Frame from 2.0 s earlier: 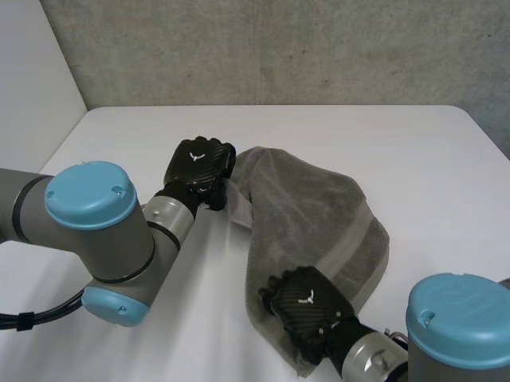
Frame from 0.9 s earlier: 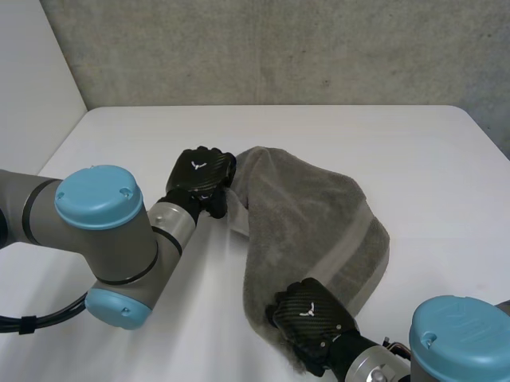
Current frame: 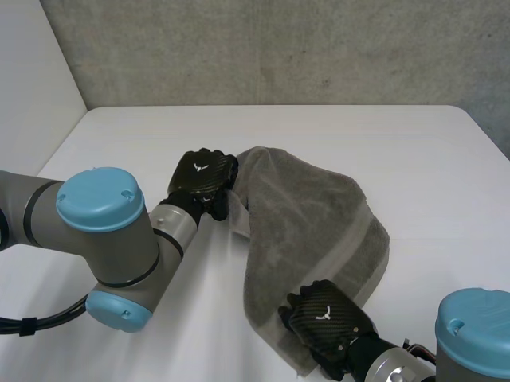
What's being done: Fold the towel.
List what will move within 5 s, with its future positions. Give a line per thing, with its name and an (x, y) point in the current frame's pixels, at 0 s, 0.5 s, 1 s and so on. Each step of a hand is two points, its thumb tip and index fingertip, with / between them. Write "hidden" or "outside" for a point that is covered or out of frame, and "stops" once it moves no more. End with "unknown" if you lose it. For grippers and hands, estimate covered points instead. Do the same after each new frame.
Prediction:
grey towel: (305, 244) (305, 244) (305, 244) (305, 244) (305, 245) (305, 245) (305, 245) (305, 245) (305, 243) (305, 237) (308, 220)
left robot hand: (226, 204)/(230, 188) (226, 204)/(230, 188) (226, 205)/(231, 189) (226, 205)/(231, 189) (226, 205)/(231, 190) (227, 206)/(231, 190) (227, 207)/(232, 191) (227, 207)/(232, 191) (227, 207)/(232, 191) (227, 207)/(232, 191) (199, 182)/(204, 166)
right robot hand: (314, 357)/(283, 317) (303, 353)/(274, 318) (293, 337)/(264, 303) (294, 350)/(267, 320) (295, 361)/(269, 333) (295, 362)/(267, 330) (295, 363)/(264, 327) (295, 361)/(261, 324) (290, 342)/(260, 310) (287, 332)/(264, 308) (376, 254)/(355, 232)

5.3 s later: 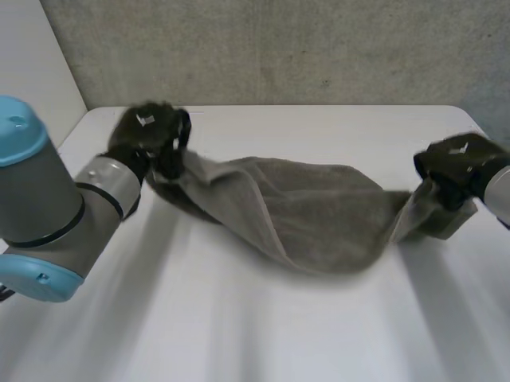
grey towel: (311, 207) (288, 79) (283, 121) (279, 186) (275, 189) (276, 189) (278, 160) (276, 118) (267, 96) (262, 133) (267, 158)
left robot hand: (178, 164)/(183, 146) (145, 50)/(150, 42) (154, 133)/(164, 124) (169, 244)/(193, 212) (170, 257)/(201, 216) (179, 241)/(201, 213) (135, 151)/(146, 126) (86, 70)/(92, 41) outside (143, 142)/(152, 123) (103, 151)/(113, 127)
right robot hand: (443, 197)/(423, 175) (446, 71)/(437, 50) (410, 142)/(395, 122) (388, 221)/(371, 201) (389, 224)/(374, 203) (387, 229)/(372, 207) (429, 155)/(414, 127) (472, 80)/(456, 46) outside (381, 142)/(365, 119) (424, 160)/(406, 133)

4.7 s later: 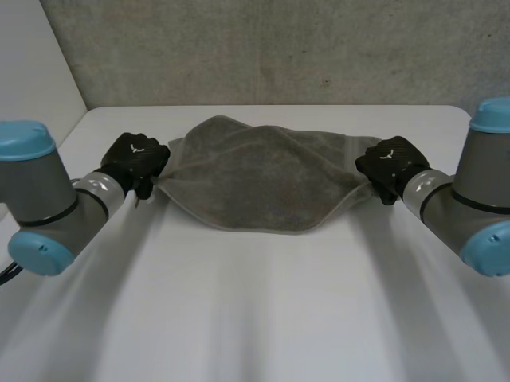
grey towel: (267, 174) (267, 148) (283, 158) (280, 181) (277, 204) (275, 222) (278, 220) (279, 219) (279, 219) (296, 216) (317, 218)
left robot hand: (149, 189)/(160, 171) (73, 126)/(82, 97) (125, 115)/(142, 97) (125, 144)/(141, 126) (126, 172)/(141, 154) (129, 196)/(145, 173) (143, 202)/(166, 157) (147, 203)/(176, 139) (151, 223)/(180, 151) (158, 217)/(185, 143) (156, 213)/(182, 135)
right robot hand: (379, 191)/(362, 170) (454, 139)/(436, 107) (437, 99)/(419, 78) (428, 133)/(411, 112) (420, 167)/(402, 146) (412, 194)/(395, 170) (410, 197)/(391, 155) (424, 199)/(401, 139) (426, 259)/(402, 208) (461, 227)/(447, 199) (460, 143)/(441, 101)

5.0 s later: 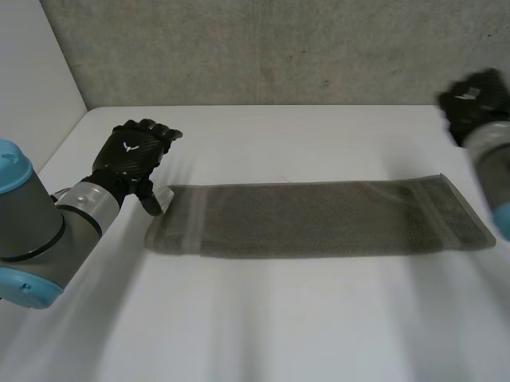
grey towel: (317, 218) (317, 218) (317, 218) (317, 218) (317, 218) (318, 218) (320, 218) (295, 220) (277, 221) stops
left robot hand: (156, 213)/(182, 135) (158, 217)/(183, 140) (158, 217)/(184, 140) (157, 218)/(183, 140) (157, 219)/(182, 142) (157, 217)/(181, 138) (156, 208)/(179, 128) (157, 199)/(178, 116) (168, 204)/(190, 120) (181, 213)/(205, 130) (182, 216)/(206, 133)
right robot hand: (460, 143)/(441, 101) (426, 206)/(403, 160) (480, 247)/(459, 210) (486, 243)/(467, 211) (484, 251)/(466, 216) (462, 227)/(444, 195) (418, 164)/(400, 134) (293, 180)/(264, 142) (284, 238)/(253, 197) (356, 256)/(334, 220) (359, 251)/(340, 220)

